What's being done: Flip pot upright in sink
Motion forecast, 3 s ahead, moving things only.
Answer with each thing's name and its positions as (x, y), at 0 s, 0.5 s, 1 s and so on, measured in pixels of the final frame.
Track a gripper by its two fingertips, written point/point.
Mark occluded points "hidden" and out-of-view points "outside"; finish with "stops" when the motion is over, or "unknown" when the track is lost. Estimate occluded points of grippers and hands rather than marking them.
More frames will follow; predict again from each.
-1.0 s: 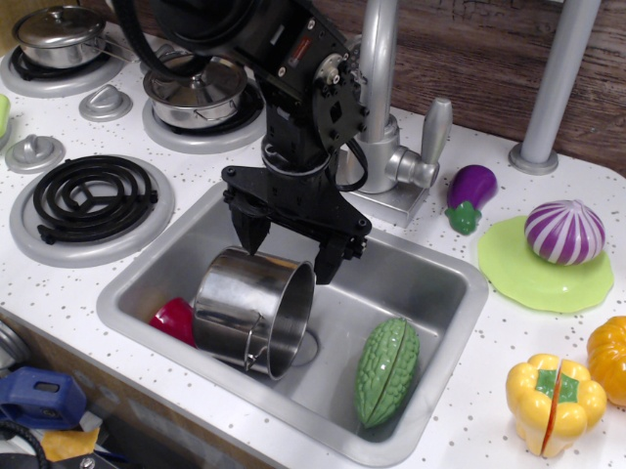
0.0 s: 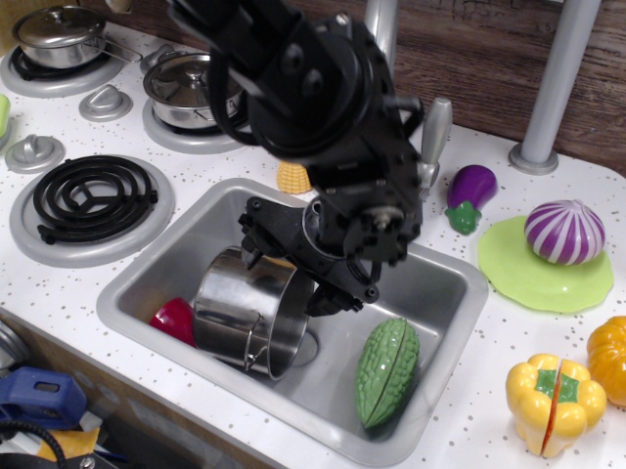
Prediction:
steel pot: (254, 312) (254, 312) (249, 310) (241, 305) (227, 303) (293, 322) (303, 315)
black robot gripper: (247, 268)/(309, 313) (239, 257)/(299, 305) (229, 247)/(282, 287) (225, 253)/(257, 275) (208, 249)/(243, 273) (239, 272)/(277, 292) (238, 266)/(275, 288)

